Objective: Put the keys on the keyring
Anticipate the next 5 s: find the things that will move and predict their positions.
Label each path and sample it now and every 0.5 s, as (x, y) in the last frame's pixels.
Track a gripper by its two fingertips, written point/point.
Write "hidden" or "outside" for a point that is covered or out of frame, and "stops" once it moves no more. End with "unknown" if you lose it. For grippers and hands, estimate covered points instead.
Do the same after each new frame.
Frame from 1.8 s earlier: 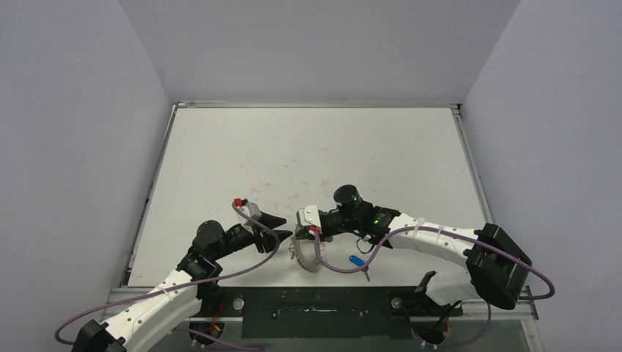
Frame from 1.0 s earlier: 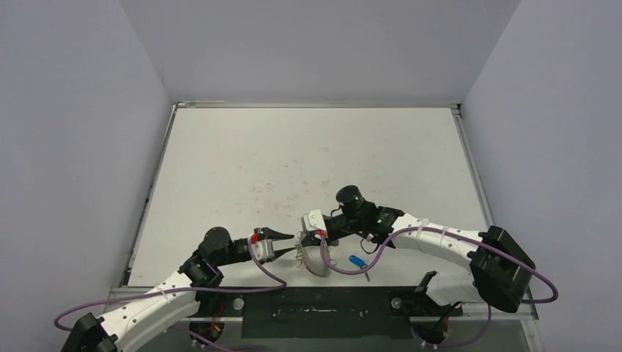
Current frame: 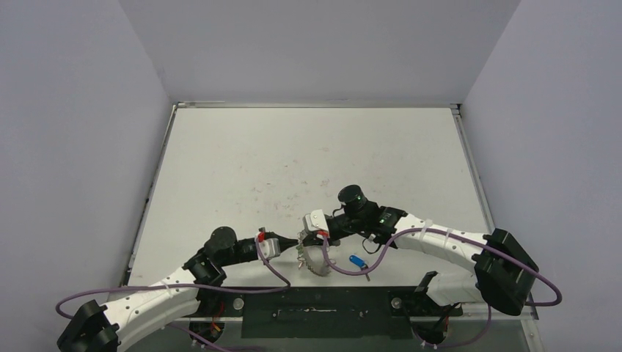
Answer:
large metal keyring with tagged keys: (314, 255) (303, 262) (303, 261) (303, 261) (303, 261) (303, 261) (303, 261) (303, 259) (303, 259) (303, 259) (308, 252)
robot's left gripper: (298, 240)/(299, 242) (298, 234)/(299, 236) (286, 223)/(294, 234) (263, 218)/(288, 221) (251, 233)/(272, 225) (245, 224)/(265, 217) (235, 217)/(258, 211) (227, 214)/(253, 212) (226, 214)/(252, 213) (228, 215)/(254, 213) (241, 219)/(261, 215)
robot's right gripper: (303, 244)/(303, 242) (301, 239)/(300, 230) (306, 240)/(308, 206) (299, 217)/(311, 191) (302, 231)/(312, 204) (301, 248)/(306, 215) (291, 258)/(292, 227) (283, 283)/(279, 265) (280, 283)/(278, 279) (289, 287)/(288, 285) (309, 277)/(308, 275)

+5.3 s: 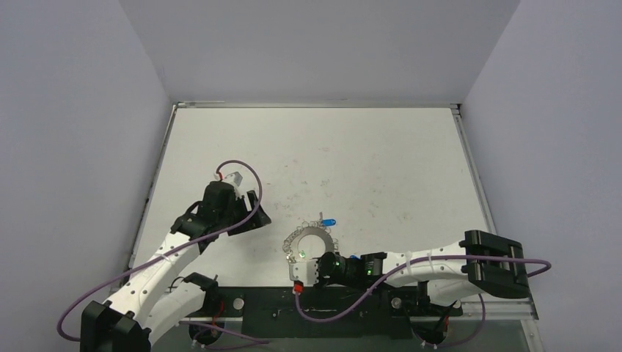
robot's left gripper: (250, 225)/(269, 220) (263, 234)/(279, 229) (274, 244)/(287, 241) (275, 244)/(286, 241) (275, 242)/(286, 240) (274, 241)/(285, 239) (267, 238)/(278, 235) (266, 238)/(277, 236) (268, 244)/(280, 241) stops
robot's right gripper: (317, 264)/(317, 262) (314, 253)/(315, 245) (295, 262)/(295, 257) (297, 268)/(297, 266) (300, 269)/(300, 267) (298, 261)/(298, 257) (289, 252)/(289, 250) (297, 260)/(298, 258) (294, 257)/(296, 245) (288, 255)/(289, 250) (287, 248)/(289, 242)

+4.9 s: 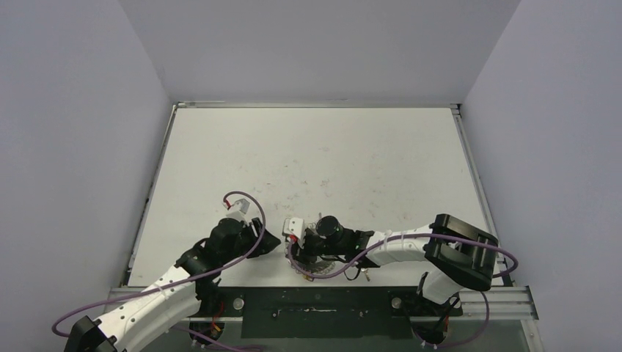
robot's left gripper: (268, 243)/(279, 240) (270, 247)/(279, 245) (268, 242)/(276, 240) (267, 243)/(275, 241) (267, 243)/(275, 241) (267, 243)/(275, 241) (267, 243)/(275, 241) (267, 242)/(274, 240) (267, 235)/(275, 235) (281, 232)/(288, 236) (289, 232)/(293, 235)
robot's right gripper: (286, 255)/(287, 248) (289, 242)/(293, 231) (284, 247)/(287, 237) (286, 246)/(289, 239) (285, 241)/(290, 227) (283, 243)/(287, 232) (286, 242)/(288, 235) (287, 239)/(288, 237) (291, 234)/(292, 232) (292, 229)/(292, 227) (291, 228)/(292, 226)

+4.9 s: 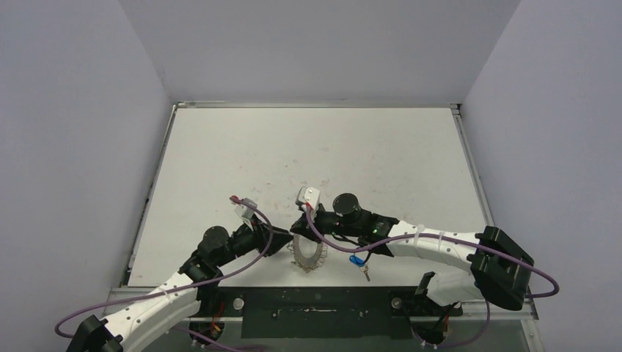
large metal keyring with tagged keys: (308, 249) (308, 248) (305, 244) (303, 242) (300, 240) (300, 237) (300, 234) stops
robot's right gripper: (291, 228)/(292, 226) (291, 227)/(292, 225) (290, 225)/(291, 223) (290, 225)/(290, 223) (290, 223)/(290, 222) (289, 220)/(290, 219) (287, 221)/(292, 212) (304, 240)/(308, 216) (303, 248)/(303, 230) (298, 237)/(298, 225) (294, 235)/(294, 229)

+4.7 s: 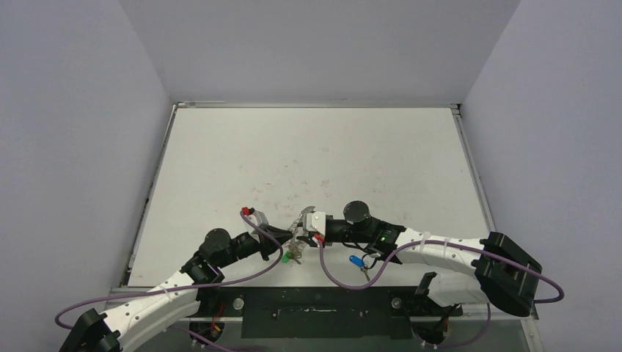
large metal keyring with tagged keys: (300, 231) (300, 231) (298, 239) (295, 254) (294, 257) (309, 254) stops
robot's left gripper: (292, 232)/(293, 234) (292, 233)/(293, 234) (288, 227)/(292, 233) (280, 222)/(287, 230) (275, 222)/(283, 230) (279, 224)/(286, 231) (287, 228)/(292, 240) (293, 237)/(296, 248) (298, 240)/(299, 248) (302, 241)/(303, 247) (301, 240)/(302, 242)
robot's right gripper: (296, 237)/(297, 226) (294, 233)/(294, 231) (296, 236)/(296, 233) (295, 243)/(295, 241) (282, 235)/(282, 233) (296, 235)/(296, 233) (303, 239)/(303, 237) (305, 245)/(304, 242) (305, 244)/(305, 242) (303, 243)/(302, 241) (302, 245)/(301, 237)

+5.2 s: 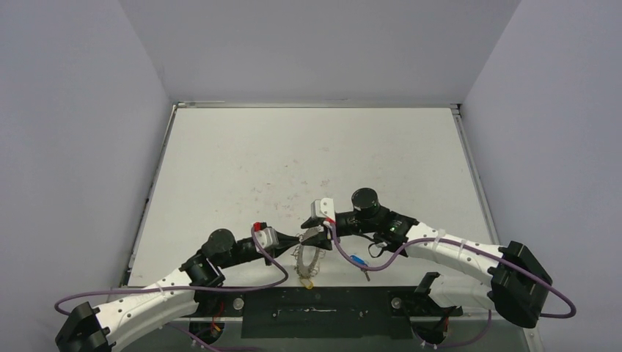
robot's left gripper: (299, 238)/(300, 241) (298, 238)/(299, 241) (298, 238)/(299, 241) (296, 235)/(299, 244) (294, 235)/(296, 242) (300, 242)/(301, 247) (299, 243)/(300, 245) (298, 240)/(299, 243) (298, 241)/(299, 243) (298, 240)/(299, 243) (291, 228)/(298, 248)
robot's right gripper: (301, 242)/(300, 228) (303, 244)/(303, 234) (299, 241)/(299, 236) (300, 240)/(300, 238) (304, 242)/(304, 240) (299, 246)/(299, 244) (299, 248)/(299, 242) (311, 247)/(311, 230) (299, 241)/(299, 232) (299, 240)/(299, 238) (305, 231)/(305, 229)

